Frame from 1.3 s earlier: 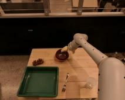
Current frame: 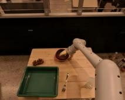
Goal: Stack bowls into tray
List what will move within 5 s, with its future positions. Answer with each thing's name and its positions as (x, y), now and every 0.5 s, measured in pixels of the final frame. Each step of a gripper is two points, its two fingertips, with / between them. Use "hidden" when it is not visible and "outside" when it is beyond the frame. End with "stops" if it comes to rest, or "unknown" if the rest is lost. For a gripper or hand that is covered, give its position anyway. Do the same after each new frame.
dark maroon bowl: (62, 55) (62, 55) (62, 55) (61, 55) (61, 55) (61, 55) (61, 55) (60, 55) (59, 56) (58, 58) (56, 60)
orange bowl: (62, 56) (62, 56) (62, 56) (61, 56) (61, 56) (61, 56) (61, 56) (60, 56) (59, 57) (58, 59) (56, 61)
robot's right gripper: (69, 57)/(60, 55) (68, 57)/(61, 56) (65, 57)/(63, 57) (66, 57)/(65, 56) (67, 55)/(66, 55) (67, 54)/(66, 54) (67, 54)/(66, 54) (65, 54)/(65, 54) (65, 55)/(64, 55) (64, 56)/(64, 56) (64, 58)/(63, 58)

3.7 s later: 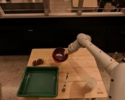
dark maroon bowl: (60, 55) (59, 57) (57, 58) (55, 60) (54, 62) (52, 64) (50, 66) (49, 68) (47, 70) (45, 72) (44, 74)
orange bowl: (60, 56) (59, 58) (57, 60) (55, 62) (54, 64) (52, 66) (50, 68) (49, 70) (47, 72) (45, 74) (44, 76)
robot's right gripper: (65, 55)/(65, 55) (65, 55)/(64, 55) (64, 57)/(64, 57) (64, 58)/(63, 58) (63, 60)/(62, 60) (61, 62)/(61, 63) (60, 64)/(59, 64) (57, 67)/(56, 67) (55, 68)/(54, 69) (52, 70)/(52, 70) (50, 71)/(50, 71)

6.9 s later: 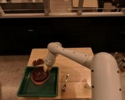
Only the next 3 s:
dark maroon bowl: (40, 74) (40, 76) (39, 79) (37, 80) (38, 81) stops
orange bowl: (40, 77) (40, 78) (38, 81) (37, 83) (38, 83) stops
robot's right gripper: (46, 72)/(45, 72) (45, 73)/(45, 74) (44, 76)/(43, 76) (45, 76)/(38, 80) (46, 74)/(36, 80) (47, 73)/(37, 80) (48, 70)/(36, 75)

